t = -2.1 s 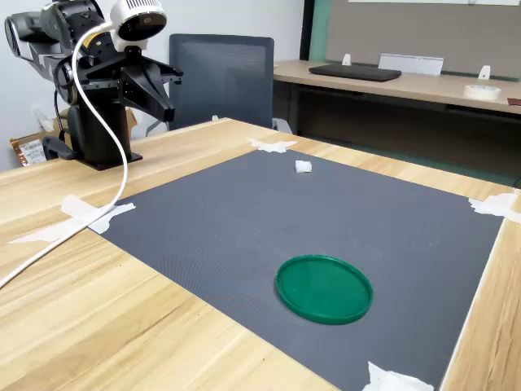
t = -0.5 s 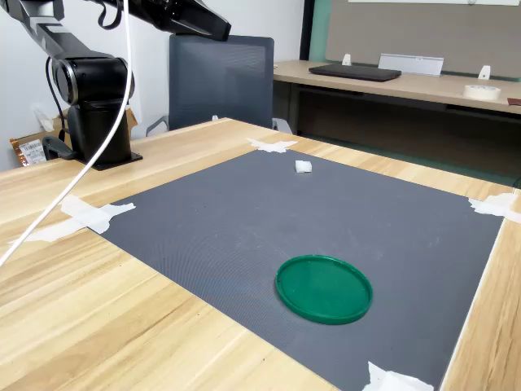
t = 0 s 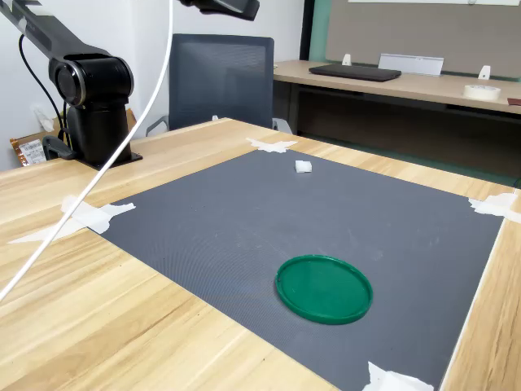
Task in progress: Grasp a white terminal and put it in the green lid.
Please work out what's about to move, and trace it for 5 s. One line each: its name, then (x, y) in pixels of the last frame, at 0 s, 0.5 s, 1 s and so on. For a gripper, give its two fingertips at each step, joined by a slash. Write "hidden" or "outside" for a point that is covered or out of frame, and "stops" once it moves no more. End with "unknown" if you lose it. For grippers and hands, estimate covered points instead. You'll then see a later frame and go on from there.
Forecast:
gripper: (256, 20)/(256, 20) (271, 26)/(271, 26) (269, 56)/(269, 56) (298, 49)/(300, 49) (301, 61)/(310, 61) (304, 76)/(315, 76) (301, 94)/(333, 93) (289, 102)/(323, 106) (292, 116)/(328, 120) (290, 137)/(325, 145) (289, 151)/(324, 161)

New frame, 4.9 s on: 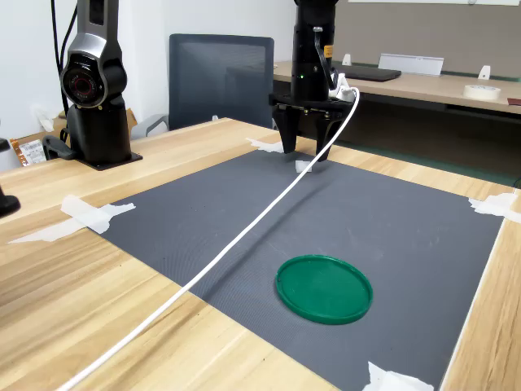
white terminal block: (304, 166) (303, 166) (307, 160) (322, 139) (310, 163) (297, 186) (302, 218) (319, 253) (322, 267) (328, 274) (330, 275)
gripper: (290, 149)/(325, 158) (286, 158)/(320, 170) (295, 161)/(313, 167) (322, 132)/(343, 133) (352, 98)/(376, 97) (311, 139)/(325, 145) (297, 221)/(304, 241) (314, 245)/(326, 267) (317, 254)/(337, 286) (371, 200)/(390, 215) (433, 82)/(433, 82)

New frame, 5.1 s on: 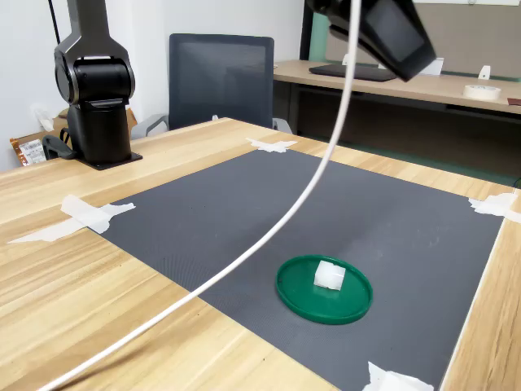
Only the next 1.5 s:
gripper: (422, 79)/(422, 79) outside outside (214, 32)/(214, 32)

